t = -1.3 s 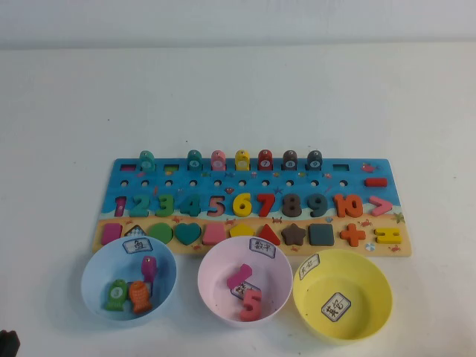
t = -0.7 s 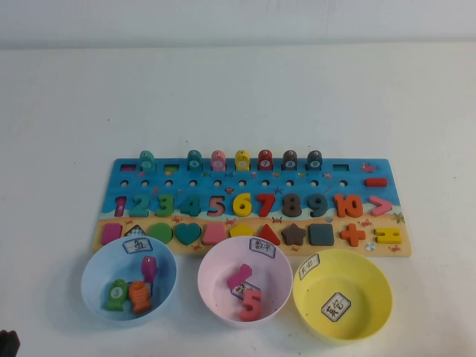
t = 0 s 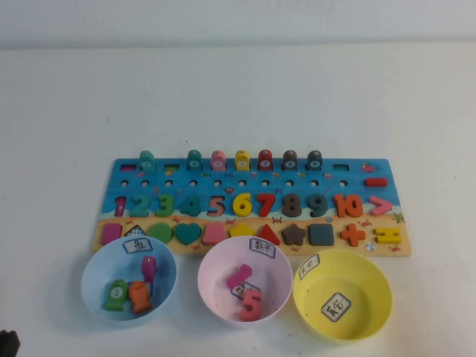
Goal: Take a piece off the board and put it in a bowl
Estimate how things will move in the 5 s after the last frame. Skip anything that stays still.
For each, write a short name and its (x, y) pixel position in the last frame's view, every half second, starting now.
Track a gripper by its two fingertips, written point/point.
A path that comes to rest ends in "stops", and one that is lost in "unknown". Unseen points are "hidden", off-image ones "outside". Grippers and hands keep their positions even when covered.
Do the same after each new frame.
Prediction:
orange number 10 piece: (348, 205) (348, 205) (348, 205) (348, 205) (348, 205) (348, 205) (348, 205) (348, 205) (348, 204) (347, 199) (346, 194)
robot's right gripper: outside outside outside (431, 198)/(431, 198) (367, 194)/(373, 193) (335, 198)/(358, 192) (334, 209)/(361, 203) (339, 207)/(366, 201) (339, 211)/(366, 205) (340, 213)/(362, 207) (336, 202)/(358, 196)

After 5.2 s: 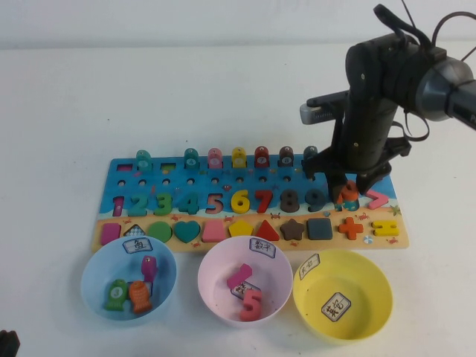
orange number 10 piece: (346, 192) hidden hidden hidden (263, 280) stops
robot's right gripper: (335, 196)/(357, 190) (326, 167)/(348, 162) (256, 226)/(273, 209) (257, 271)/(272, 253) (252, 263)/(265, 249) (307, 215)/(307, 215) (463, 292)/(463, 292) outside outside outside outside

